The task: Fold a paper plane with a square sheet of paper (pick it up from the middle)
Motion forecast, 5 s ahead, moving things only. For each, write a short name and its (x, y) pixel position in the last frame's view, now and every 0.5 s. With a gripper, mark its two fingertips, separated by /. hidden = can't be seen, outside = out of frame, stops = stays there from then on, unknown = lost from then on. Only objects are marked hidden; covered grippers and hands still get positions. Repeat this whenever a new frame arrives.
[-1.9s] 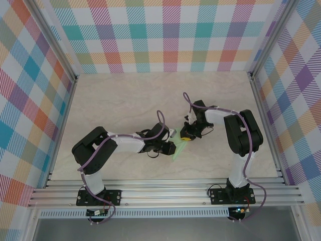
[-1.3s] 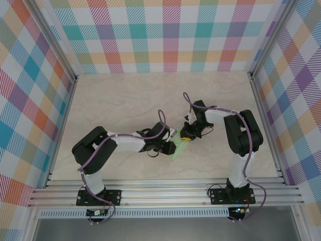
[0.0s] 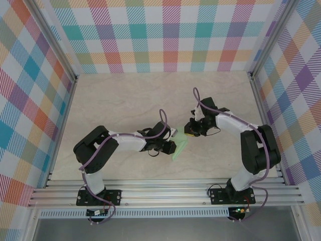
robot's right gripper: (184, 133)/(185, 134) (180, 143)/(181, 144) (180, 146)/(181, 147) (183, 144)/(184, 144) (185, 143)/(185, 144) (186, 142)/(186, 142) (184, 142)/(185, 143) (181, 148)/(181, 148) (181, 148)/(181, 149) (178, 152)/(178, 152) (177, 153)/(178, 153)

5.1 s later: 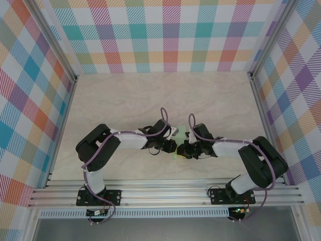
robot's left gripper: (174, 147)/(175, 148) (174, 147)/(175, 148) (174, 147)/(175, 148) (175, 147)/(175, 147) (175, 147)/(175, 147) (175, 147)/(175, 147) (174, 147)/(175, 147) (174, 146)/(177, 147) (167, 139)/(171, 139) (173, 147)/(174, 147) (173, 147)/(173, 147)
robot's right gripper: (176, 154)/(177, 154) (174, 155)/(175, 155) (174, 156)/(175, 156) (173, 155)/(174, 156) (172, 157)/(173, 157) (173, 158)/(173, 158) (185, 143)/(185, 144) (184, 144)/(185, 144) (184, 143)/(184, 144) (183, 143)/(185, 144) (184, 138)/(185, 139)

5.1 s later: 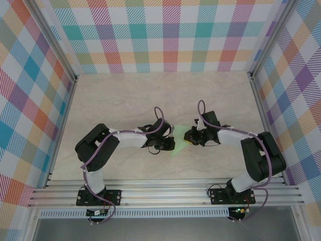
robot's left gripper: (173, 147)/(173, 147) (172, 147)/(173, 147) (169, 148)/(171, 148) (172, 149)/(173, 149) (173, 155)/(174, 156) (170, 156)/(171, 157) (164, 158)/(165, 158) (172, 146)/(173, 146) (171, 149)/(172, 149) stops
robot's right gripper: (183, 139)/(184, 140) (185, 142)/(186, 142) (185, 138)/(186, 139) (177, 148)/(178, 149) (178, 149)/(179, 150) (178, 149)/(179, 150) (178, 149)/(179, 149) (176, 145)/(177, 146) (177, 148)/(179, 148) (184, 141)/(186, 142) (187, 134)/(190, 136)

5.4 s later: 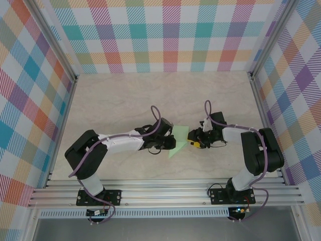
robot's left gripper: (172, 144)/(174, 144) (171, 145)/(172, 145) (170, 146)/(171, 146) (170, 146)/(172, 146) (170, 149)/(176, 151) (172, 149)/(179, 152) (171, 151)/(177, 154) (171, 151)/(175, 152) (172, 151)/(173, 151) (169, 152)/(170, 152) (169, 151)/(169, 151)
robot's right gripper: (187, 139)/(191, 143) (185, 139)/(189, 143) (182, 141)/(186, 145) (180, 142)/(182, 143) (181, 142)/(182, 143) (181, 142)/(182, 143) (181, 142)/(182, 143) (181, 142)/(182, 143) (181, 141)/(182, 142) (181, 137)/(186, 140) (181, 136)/(184, 138)

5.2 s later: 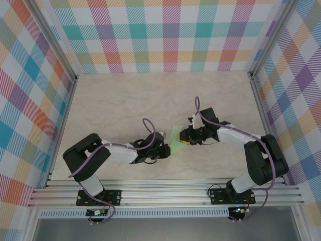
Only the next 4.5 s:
robot's right gripper: (178, 140)/(180, 141) (171, 140)/(173, 141) (171, 139)/(173, 140) (171, 139)/(172, 139) (171, 139)/(173, 139) (171, 139)/(173, 140) (172, 138)/(174, 140) (172, 139)/(174, 140) (171, 140)/(173, 141) (171, 142)/(172, 143)

